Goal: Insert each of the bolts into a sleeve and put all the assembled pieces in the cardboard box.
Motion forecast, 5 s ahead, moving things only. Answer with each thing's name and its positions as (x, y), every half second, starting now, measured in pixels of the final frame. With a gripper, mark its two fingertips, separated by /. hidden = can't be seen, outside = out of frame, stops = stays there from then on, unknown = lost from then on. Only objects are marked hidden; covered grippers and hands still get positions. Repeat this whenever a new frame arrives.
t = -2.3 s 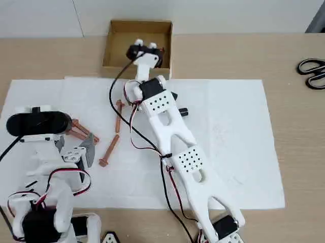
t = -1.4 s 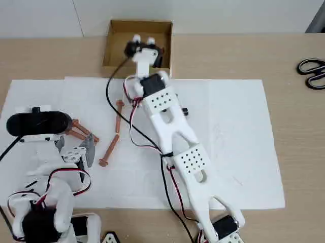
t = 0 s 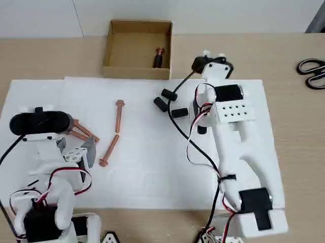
copper bolt: (119, 116) (119, 116) (119, 116) (119, 116) (119, 116) (119, 116) (119, 116) (119, 116) (118, 112) (116, 105) (110, 92)
left gripper: (64, 137)/(93, 136) (65, 137)/(94, 136) (65, 137)/(94, 136) (65, 138)/(94, 136) (65, 134)/(94, 132) (72, 107)/(98, 108) (98, 106)/(117, 107) (111, 109)/(126, 109) (114, 106)/(125, 107) (113, 99)/(121, 99) (107, 85)/(114, 85)
right gripper: (199, 108)/(207, 109) (183, 119)/(191, 118) (181, 121)/(190, 120) (180, 120)/(189, 119) (180, 116)/(188, 114) (182, 112)/(190, 110) (182, 112)/(190, 110) (182, 112)/(190, 110) (182, 112)/(190, 110) (182, 112)/(190, 110) (186, 108)/(196, 105)

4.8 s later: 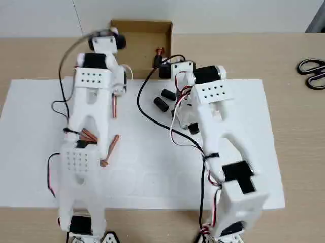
copper bolt: (115, 101) (103, 92) (104, 96) (126, 101) (153, 105) (164, 111) (164, 113) (165, 116) (164, 121) (163, 125) (163, 127)
black sleeve: hidden (204, 106) (203, 118) (192, 128) (180, 135) (175, 138) (176, 139) (176, 139) (175, 139) (173, 138) (167, 137)
left gripper: (112, 95)/(119, 95) (99, 83)/(107, 83) (100, 93)/(111, 93) (123, 99)/(133, 99) (150, 102)/(160, 102) (160, 108)/(171, 107) (160, 111)/(171, 110) (161, 114)/(172, 112) (161, 119)/(171, 118) (159, 123)/(171, 123) (159, 125)/(171, 125)
right gripper: (182, 111)/(190, 109) (195, 109)/(207, 104) (196, 121)/(209, 116) (186, 130)/(198, 124) (174, 138)/(186, 132) (170, 141)/(181, 135) (170, 141)/(181, 135) (170, 142)/(181, 135) (169, 142)/(180, 136) (167, 142)/(178, 135) (163, 140)/(174, 133)

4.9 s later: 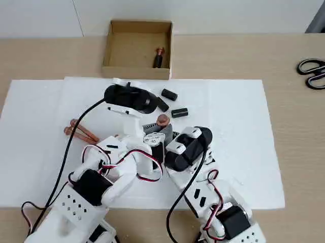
copper bolt: (163, 127) (164, 130) (176, 126) (187, 123) (194, 121) hidden hidden hidden hidden hidden hidden
left gripper: (159, 125)/(171, 124) (160, 128)/(171, 128) (129, 123)/(148, 125) (97, 118)/(125, 122) (78, 115)/(110, 120) stops
right gripper: (164, 140)/(174, 133) (163, 140)/(174, 133) (172, 137)/(183, 130) (182, 134)/(193, 128) (178, 102)/(188, 97) (159, 51)/(167, 46) (149, 45)/(157, 41) (141, 58)/(149, 54) (141, 60)/(155, 55) (141, 45)/(155, 39) (155, 52)/(171, 48)

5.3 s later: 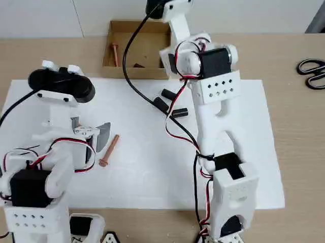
left gripper: (78, 117)/(110, 123) (78, 119)/(110, 126) (78, 119)/(110, 126) (78, 119)/(110, 126) (78, 119)/(110, 126) (78, 119)/(110, 126) (78, 119)/(110, 126) (78, 119)/(110, 126) (78, 119)/(110, 126) (76, 122)/(106, 124) (73, 125)/(100, 121)
right gripper: (162, 57)/(180, 53) (172, 83)/(187, 81) (169, 109)/(182, 104) (171, 113)/(181, 106) (172, 116)/(180, 108) (174, 112)/(181, 107) (176, 108)/(184, 105) (176, 112)/(184, 109) (176, 114)/(184, 111) (177, 111)/(185, 108) (178, 107)/(187, 104)

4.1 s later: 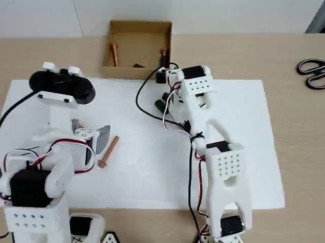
copper bolt: (85, 131) (85, 131) (85, 131) (85, 131) (86, 130) (85, 129) (89, 122) (98, 107) (107, 92) (123, 85) (149, 88)
left gripper: (78, 119)/(110, 126) (75, 123)/(105, 123) (73, 126)/(99, 121) (73, 130)/(92, 123) (77, 132)/(86, 127) (79, 130)/(86, 126) (83, 121)/(90, 118) (92, 105)/(101, 103) (102, 89)/(111, 88) (119, 81)/(129, 80) (145, 85)/(156, 85)
right gripper: (176, 114)/(184, 111) (177, 110)/(186, 107) (179, 106)/(187, 103) (179, 103)/(188, 101) (179, 103)/(188, 101) (179, 103)/(188, 101) (181, 106)/(190, 104) (184, 114)/(194, 110) (187, 121)/(198, 117) (187, 128)/(199, 123) (181, 133)/(193, 129)

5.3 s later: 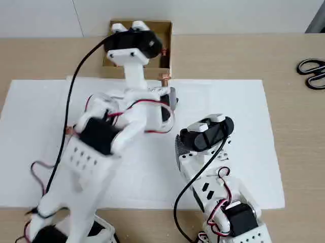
copper bolt: (165, 91) (168, 101) (171, 108) (173, 112) (175, 114) (174, 112) (170, 110) (168, 109) (171, 111) (171, 116) (173, 131)
left gripper: (160, 88)/(172, 88) (163, 97)/(175, 96) (166, 105)/(177, 104) (169, 110)/(180, 110) (171, 111)/(182, 112) (170, 110)/(180, 110) (165, 108)/(176, 107) (164, 107)/(174, 106) (167, 109)/(177, 108) (167, 115)/(177, 115) (169, 130)/(178, 131)
right gripper: (178, 137)/(190, 133) (174, 140)/(186, 135) (173, 142)/(184, 136) (173, 142)/(184, 136) (173, 142)/(184, 137) (172, 142)/(184, 137) (172, 142)/(183, 137) (171, 143)/(182, 137) stops

